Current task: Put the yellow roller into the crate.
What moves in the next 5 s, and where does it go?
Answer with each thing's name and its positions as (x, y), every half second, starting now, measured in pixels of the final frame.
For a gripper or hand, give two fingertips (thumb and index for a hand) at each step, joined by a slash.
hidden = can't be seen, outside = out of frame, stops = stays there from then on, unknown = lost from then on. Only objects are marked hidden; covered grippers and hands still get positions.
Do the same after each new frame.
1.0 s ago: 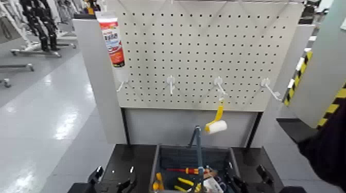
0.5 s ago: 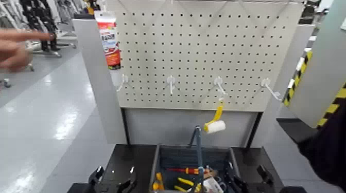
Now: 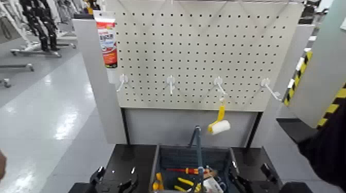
yellow paint roller: (220, 121) (218, 121) (216, 120) (216, 120) (217, 120) (217, 120) (217, 120) (218, 120) (220, 120) (226, 125) (233, 131)
robot's right gripper: (231, 167)/(263, 167) (231, 154)/(258, 146) (230, 140)/(253, 128) (225, 129)/(244, 115) (220, 126)/(236, 110) (217, 122)/(230, 108) (213, 116)/(217, 111) (213, 113)/(214, 112) (216, 112)/(216, 112) (221, 111)/(221, 110) (229, 117)/(229, 116)

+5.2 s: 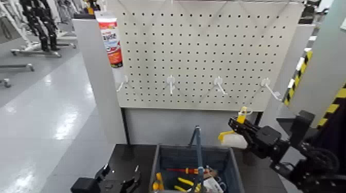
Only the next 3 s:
yellow paint roller: (235, 133) (225, 149) (215, 165) (202, 180) (187, 184) stops
human hand: outside outside outside outside outside (154, 168)/(162, 165) (217, 190)/(224, 188)
robot's right gripper: (232, 122)/(232, 122) (225, 138)/(226, 138) (212, 150)/(213, 150) (210, 155)/(217, 152) (219, 153)/(238, 145) (231, 152)/(260, 148) (231, 163)/(262, 161)

